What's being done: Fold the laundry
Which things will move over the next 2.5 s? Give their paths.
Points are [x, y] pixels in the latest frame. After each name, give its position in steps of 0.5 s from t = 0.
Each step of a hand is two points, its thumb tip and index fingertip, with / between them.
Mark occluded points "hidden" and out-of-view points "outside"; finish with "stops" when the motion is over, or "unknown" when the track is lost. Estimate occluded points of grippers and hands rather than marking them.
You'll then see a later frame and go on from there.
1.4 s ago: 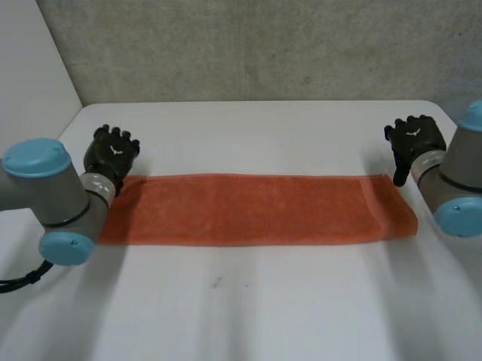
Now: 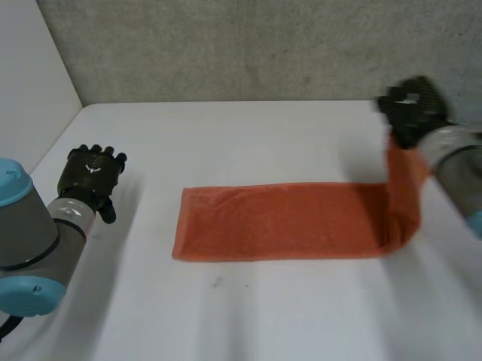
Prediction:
orange towel: [309, 215] [264, 219] [264, 219] [250, 217] [245, 222] [246, 225]
left robot hand: [110, 220]/[123, 156] [109, 221]/[123, 156] [116, 226]/[130, 161] [118, 224]/[133, 159] [167, 201]/[182, 131] [214, 220]/[221, 157]
right robot hand: [396, 141]/[383, 115] [208, 232]/[189, 208] [346, 256]/[331, 218] [273, 220]/[256, 193] [257, 208]/[239, 158] [279, 218]/[262, 157]

